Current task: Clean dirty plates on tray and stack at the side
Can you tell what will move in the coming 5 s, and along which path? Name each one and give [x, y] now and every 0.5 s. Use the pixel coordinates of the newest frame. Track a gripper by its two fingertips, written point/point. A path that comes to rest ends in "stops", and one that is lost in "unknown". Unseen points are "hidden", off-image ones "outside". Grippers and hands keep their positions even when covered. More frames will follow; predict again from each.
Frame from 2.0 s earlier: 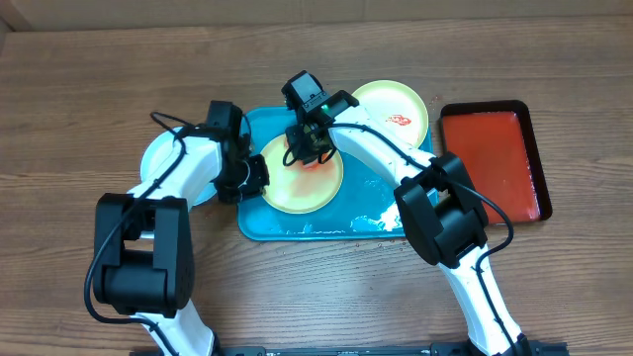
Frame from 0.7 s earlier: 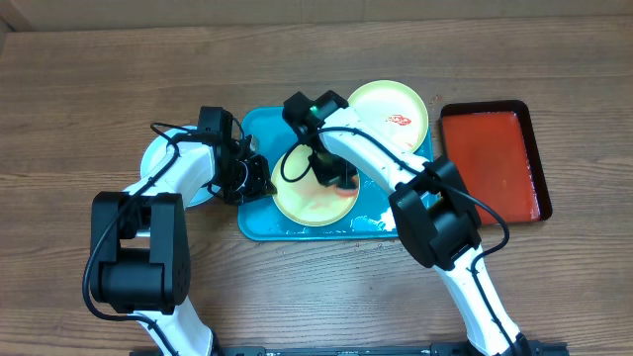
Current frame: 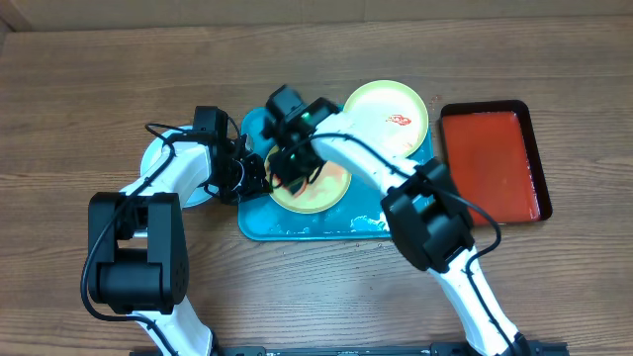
yellow plate: [310, 174] [313, 183] [316, 177] [313, 167] [307, 165] [305, 171] [303, 176] [303, 179] [306, 180] [302, 177] [284, 137]
red and dark green sponge: [295, 182] [301, 210] [327, 192] [331, 164] [321, 148] [348, 124] [376, 100] [393, 86] stops
robot's left gripper: [271, 191]/[271, 191] [271, 192]/[271, 192] [275, 192]/[275, 192] [275, 190]/[276, 190] [273, 188]/[273, 188] [253, 182]/[253, 182] [248, 173]/[255, 172] [254, 184]/[268, 182] [260, 184]/[273, 183] [261, 184]/[261, 184] [238, 118]/[238, 118]
robot's right gripper: [284, 182]/[284, 182] [301, 212]/[301, 212] [337, 194]/[337, 194] [334, 146]/[334, 146] [285, 180]/[286, 180] [360, 98]/[360, 98] [395, 87]/[395, 87] [399, 90]/[399, 90] stops

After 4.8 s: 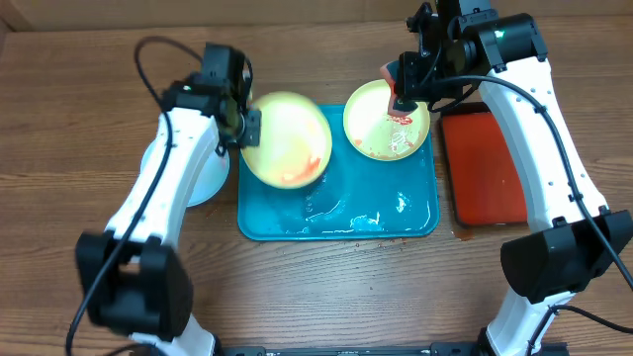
yellow plate: [286, 139] [281, 133] [276, 119] [272, 105] [280, 125] [215, 133] [178, 165] [181, 165] stops
robot's left gripper: [242, 133]/[242, 133] [244, 114]/[244, 114] [250, 100]/[250, 100] [249, 95]/[249, 95] [247, 121]/[247, 121] [163, 145]/[163, 145] [142, 189]/[142, 189] [142, 189]/[147, 184] [155, 183]/[165, 172] [236, 102]/[268, 96] [323, 124]/[351, 119]

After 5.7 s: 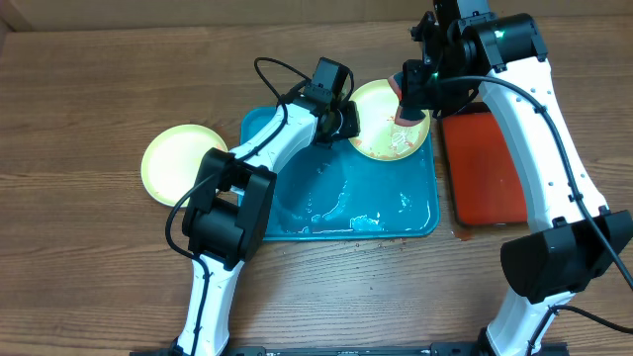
yellow plate: [387, 120] [386, 126] [329, 152] [332, 166] [332, 166] [326, 164] stops
red and dark green sponge: [403, 99] [403, 100] [372, 115] [355, 146] [358, 166] [345, 166] [315, 180] [349, 178] [344, 151] [305, 182] [341, 173]
robot's left gripper: [343, 129]/[357, 125] [341, 136]/[341, 136] [289, 154]/[289, 154] [291, 171]/[291, 171] [291, 171]/[291, 171] [287, 172]/[287, 172] stops
robot's right gripper: [408, 102]/[408, 102] [407, 102]/[407, 102] [375, 116]/[375, 116] [356, 141]/[356, 141] [360, 165]/[360, 165] [348, 161]/[348, 161] [304, 186]/[304, 186] [358, 178]/[358, 178] [341, 145]/[341, 145] [303, 181]/[303, 181] [339, 178]/[339, 178]

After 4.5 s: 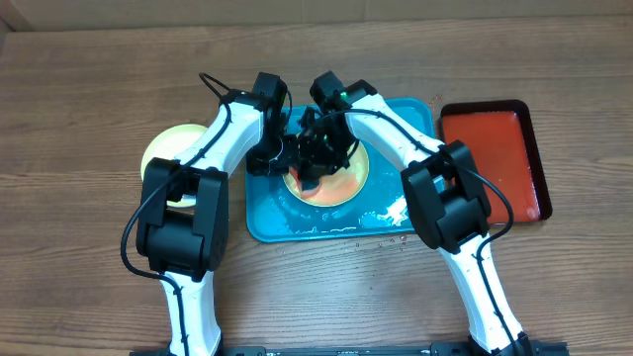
yellow plate: [325, 166] [326, 165] [327, 164] [329, 163] [331, 164] [333, 164] [333, 164] [334, 164] [335, 164] [326, 167] [319, 147]
red and dark green sponge: [305, 182] [341, 173] [339, 164] [320, 156] [336, 154] [353, 153] [334, 158] [337, 187] [362, 158] [427, 102] [441, 104]
robot's left gripper: [285, 173]/[286, 173] [286, 173]/[286, 173] [289, 172]/[289, 172] [287, 173]/[287, 173] [292, 174]/[292, 173] [293, 173]/[293, 173] [292, 173]/[292, 173] [292, 173]/[293, 173] [293, 173]/[293, 173] [284, 166]/[284, 166] [256, 129]/[256, 129]
robot's right gripper: [303, 181]/[303, 181] [339, 178]/[339, 178] [346, 141]/[346, 141] [308, 169]/[308, 169] [336, 179]/[336, 179] [361, 148]/[361, 148] [331, 158]/[331, 158] [340, 187]/[340, 187] [372, 148]/[372, 148] [438, 91]/[438, 91] [464, 94]/[464, 94]

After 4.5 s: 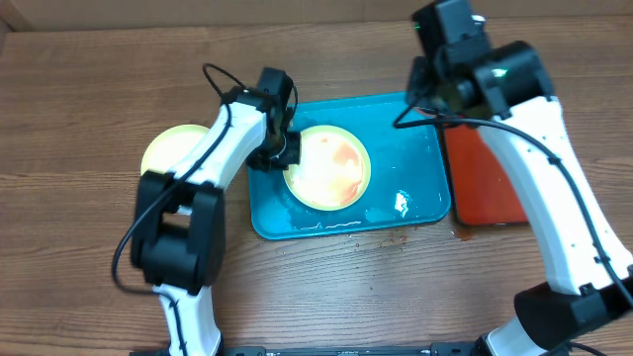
yellow plate: [326, 167] [319, 147] [313, 127] [315, 115] [316, 117] [318, 151] [220, 140] [192, 153] [186, 165] stops
red and dark green sponge: [427, 102] [441, 104] [454, 106] [454, 106] [454, 106] [454, 107] [454, 108] [454, 109] [465, 110] [494, 111] [522, 112]
robot's left gripper: [284, 166]/[284, 166] [256, 129]/[256, 129] [274, 124]/[274, 125] [288, 113]/[288, 113] [291, 116]/[291, 116] [274, 139]/[275, 139] [169, 151]/[169, 151] [156, 189]/[157, 189] [148, 210]/[163, 194] [157, 163]/[189, 146] [218, 150]/[265, 144]
robot's right gripper: [438, 91]/[438, 91] [464, 94]/[464, 94] [463, 94]/[463, 94] [463, 94]/[463, 94] [463, 94]/[464, 94] [464, 96]/[464, 96] [464, 97]/[464, 97] [464, 97]/[464, 97] [464, 99]/[464, 99] [464, 100]/[465, 100] [531, 98]/[533, 98]

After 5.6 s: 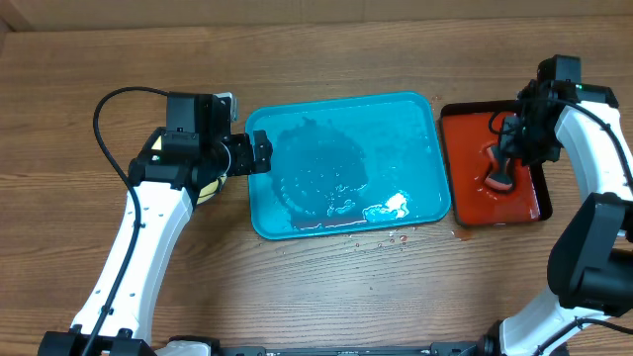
robot's left gripper: [223, 154]/[269, 148] [223, 154]/[269, 148] [223, 154]/[269, 148] [223, 154]/[269, 148] [223, 154]/[269, 147] [223, 154]/[269, 148] [223, 154]/[269, 147] [223, 154]/[269, 147] [215, 159]/[263, 153] [177, 183]/[233, 188] [189, 206]/[241, 218]
robot's right gripper: [506, 156]/[518, 158] [502, 107]/[558, 119] [543, 140]/[626, 144] [533, 137]/[614, 136] [465, 186]/[527, 174] [456, 201]/[513, 191] [451, 206]/[505, 198] stops

